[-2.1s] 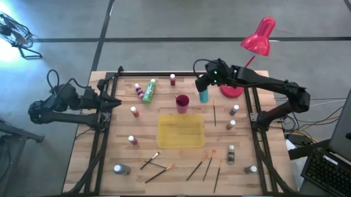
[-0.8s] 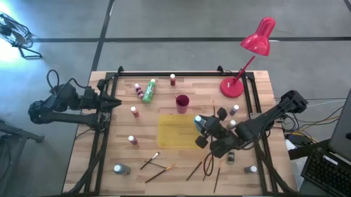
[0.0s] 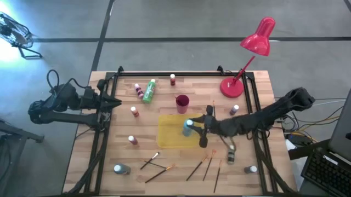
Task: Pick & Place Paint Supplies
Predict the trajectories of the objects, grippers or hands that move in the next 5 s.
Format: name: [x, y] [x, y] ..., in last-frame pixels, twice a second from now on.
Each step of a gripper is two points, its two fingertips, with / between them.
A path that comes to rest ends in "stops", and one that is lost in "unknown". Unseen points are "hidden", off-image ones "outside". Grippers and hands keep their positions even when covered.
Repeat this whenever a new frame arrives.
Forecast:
teal paint bottle: [188, 128] [188, 124] [188, 120] stops
robot's right gripper: [188, 124]/[189, 120] [191, 118]/[192, 115] [187, 116]/[188, 112] [186, 115]/[187, 112] [186, 116]/[189, 110] [187, 116]/[190, 107] [198, 112]/[202, 103] [212, 111]/[216, 105] [231, 113]/[237, 107] [234, 110]/[241, 105] [235, 109]/[243, 105]

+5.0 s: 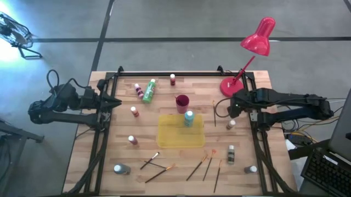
small lavender paint bottle: hidden hidden hidden hidden hidden hidden hidden hidden [211, 113] [205, 118] hidden
robot's right gripper: [235, 109]/[243, 105] [233, 108]/[241, 105] [232, 109]/[240, 107] [233, 109]/[239, 106] [234, 108]/[237, 107] [232, 109]/[238, 107] [235, 109]/[238, 108] [232, 107]/[235, 106] [219, 109]/[221, 107] [207, 120]/[208, 117] [201, 126]/[202, 123]

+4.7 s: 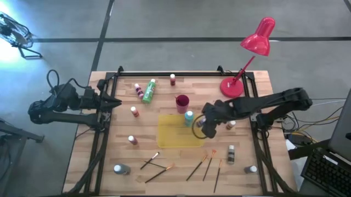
robot's right gripper: [203, 123]/[205, 120] [200, 126]/[202, 123] [199, 122]/[200, 119] [197, 120]/[199, 117] [198, 119]/[199, 116] [198, 120]/[199, 116] [198, 120]/[200, 116] [197, 116]/[198, 113] [206, 116]/[206, 115] [217, 113]/[218, 112] [231, 106]/[231, 106]

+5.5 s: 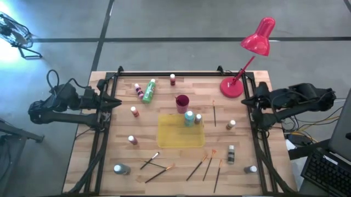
robot's left gripper: [128, 102]/[128, 104] [128, 102]/[128, 104] [128, 102]/[128, 104] [129, 102]/[129, 104] [133, 104]/[132, 106] [138, 109]/[138, 111] [141, 119]/[140, 121] [138, 126]/[138, 128] [139, 132]/[138, 138] [139, 143]/[138, 149] [141, 151]/[140, 157]
robot's right gripper: [241, 102]/[241, 102] [243, 104]/[243, 104] [241, 108]/[241, 108] [240, 108]/[240, 108] [251, 102]/[251, 102] stops

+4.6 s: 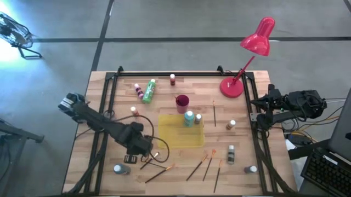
thin black paintbrush: [154, 164] [154, 164] [154, 164] [154, 164] [154, 164] [154, 164] [154, 164] [160, 159] [166, 154] [168, 150] [171, 146]
robot's left gripper: [139, 144]/[138, 150] [141, 152]/[140, 158] [141, 156]/[140, 162] [140, 157]/[139, 163] [141, 158]/[140, 164] [141, 157]/[140, 163] [141, 161]/[141, 161] [142, 159]/[142, 159] [149, 150]/[149, 150] [151, 138]/[151, 139] [153, 139]/[153, 139]
robot's right gripper: [249, 102]/[249, 102] [249, 102]/[249, 102] [249, 102]/[249, 102] [249, 102]/[249, 102] [249, 102]/[249, 102] [249, 102]/[249, 102] [249, 102]/[249, 102] [249, 102]/[249, 102] [249, 102]/[249, 102] [256, 96]/[256, 96] [213, 116]/[213, 116]

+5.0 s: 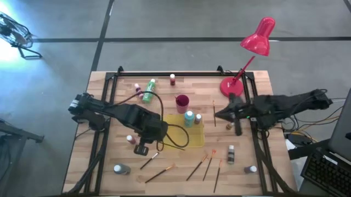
thin black paintbrush: [171, 146] [174, 139] [181, 135] [189, 134] [194, 134] [196, 135] [196, 133] [199, 126] [194, 113] [187, 98] [180, 99]
robot's left gripper: [153, 139]/[153, 139] [162, 127]/[162, 127] [171, 115]/[171, 115] [181, 116]/[181, 116] [186, 116]/[186, 116] [189, 118]/[189, 118] [189, 118]/[189, 118] [187, 116]/[185, 118] [172, 110]/[173, 116] [162, 107]/[164, 114] [155, 104]/[157, 111]
robot's right gripper: [213, 116]/[213, 116] [199, 129]/[199, 127] [195, 124]/[195, 119] [194, 125]/[193, 120] [194, 127]/[193, 123] [191, 128]/[190, 124] [189, 126]/[188, 125] [191, 122]/[191, 121] [190, 96]/[190, 95] [181, 84]/[181, 84] [175, 87]/[175, 87]

